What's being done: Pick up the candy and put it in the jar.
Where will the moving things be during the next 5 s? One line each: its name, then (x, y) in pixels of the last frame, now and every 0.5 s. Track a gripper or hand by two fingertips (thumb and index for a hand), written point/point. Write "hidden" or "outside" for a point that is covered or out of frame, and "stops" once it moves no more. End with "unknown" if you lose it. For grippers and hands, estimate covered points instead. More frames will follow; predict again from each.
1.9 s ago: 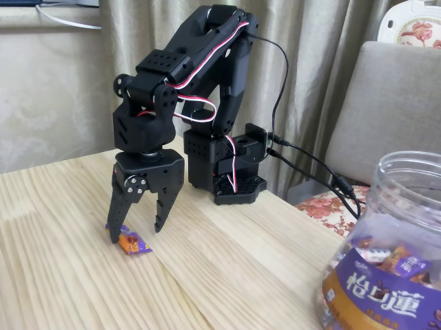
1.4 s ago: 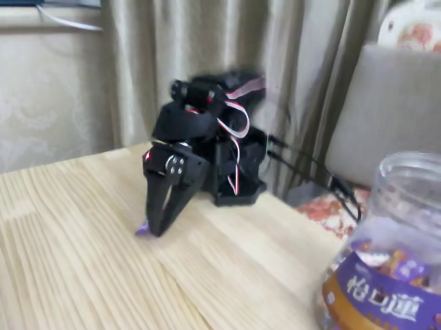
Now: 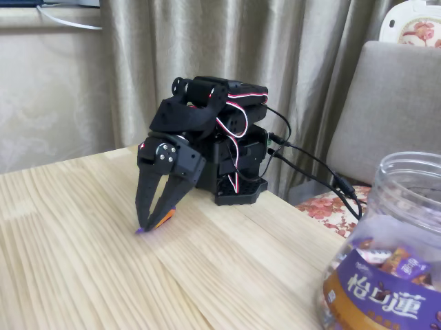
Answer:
black robot gripper: (143, 229)/(147, 231) (116, 192)/(121, 197) (83, 199)/(124, 197) (104, 186)/(137, 199) (131, 190)/(155, 204) (142, 202)/(166, 210) (139, 208)/(168, 218) (135, 210)/(166, 220) (144, 214)/(168, 224) (153, 218)/(170, 228) (151, 220)/(167, 229)

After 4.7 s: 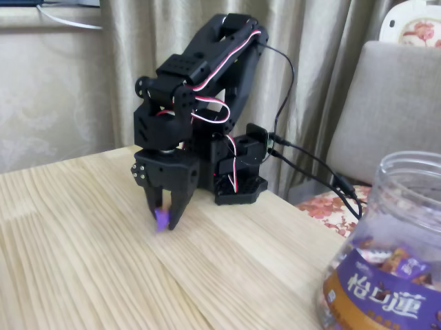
purple and orange wrapped candy: (163, 216) (157, 216) (152, 216) (147, 215) (144, 213) (145, 212) (150, 208) (150, 199) (144, 204) (142, 210) (140, 215)
black robot gripper: (156, 220)/(171, 230) (148, 219)/(164, 228) (139, 219)/(157, 227) (131, 216)/(152, 225) (127, 208)/(156, 217) (132, 206)/(158, 216) (142, 207)/(157, 216) (142, 208)/(152, 213) (131, 209)/(149, 214) (121, 199)/(150, 208) (111, 189)/(150, 202)

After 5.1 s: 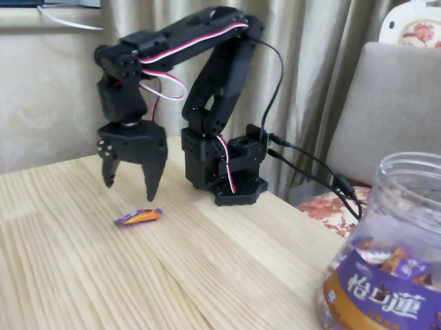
purple and orange wrapped candy: (139, 217) (139, 217) (139, 217) (139, 217) (139, 217) (139, 217) (156, 207) (182, 207) (192, 211) stops
black robot gripper: (109, 187)/(150, 201) (114, 186)/(152, 205) (118, 186)/(155, 210) (126, 192)/(147, 218) (132, 201)/(147, 228) (133, 208)/(148, 232) (138, 213)/(148, 226) (139, 210)/(150, 221) (142, 193)/(160, 211) (133, 189)/(155, 206) (122, 194)/(140, 206)

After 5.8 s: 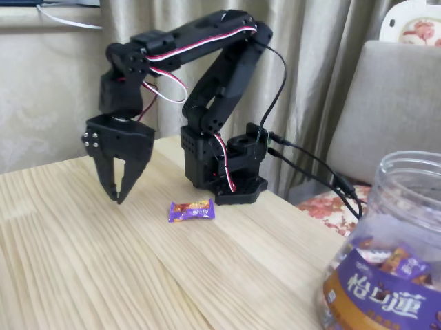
purple and orange wrapped candy: (192, 211) (192, 211) (192, 211) (192, 211) (192, 211) (192, 212) (165, 249) (139, 308) (137, 311) stops
black robot gripper: (115, 200)/(119, 204) (111, 202)/(116, 205) (108, 204)/(112, 206) (104, 206)/(109, 208) (96, 206)/(101, 208) (87, 218)/(92, 220) (85, 235)/(89, 237) (87, 226)/(92, 229) (99, 205)/(105, 207) (109, 197)/(117, 198) (109, 191)/(114, 194)
human hand: outside outside outside outside outside (218, 219)/(192, 225) (184, 261)/(162, 268) outside outside outside outside

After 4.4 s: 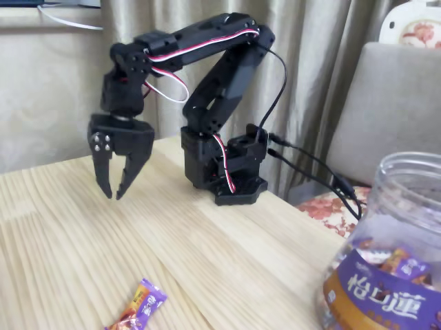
purple and orange wrapped candy: (137, 311) (137, 311) (137, 311) (137, 311) (137, 311) (113, 299) (88, 286) stops
black robot gripper: (110, 198)/(117, 199) (109, 192)/(114, 195) (68, 171)/(72, 173) (69, 164)/(74, 167) (56, 174)/(79, 177) (64, 183)/(86, 184) (72, 192)/(94, 192) (55, 207)/(83, 206) (28, 212)/(48, 208) (85, 232)/(90, 223) (96, 262)/(99, 244)

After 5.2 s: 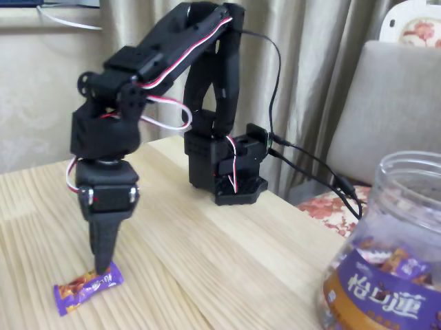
purple and orange wrapped candy: (88, 286) (88, 286) (88, 285) (88, 281) (75, 273) (71, 270) stops
black robot gripper: (101, 274)/(102, 252) (77, 285)/(85, 261) (78, 292)/(87, 263) (88, 286)/(94, 266) (88, 270)/(91, 261) (71, 252)/(76, 244) (41, 274)/(58, 248) (40, 280)/(57, 254) (44, 280)/(61, 256) (59, 286)/(76, 258) (60, 287)/(76, 258)

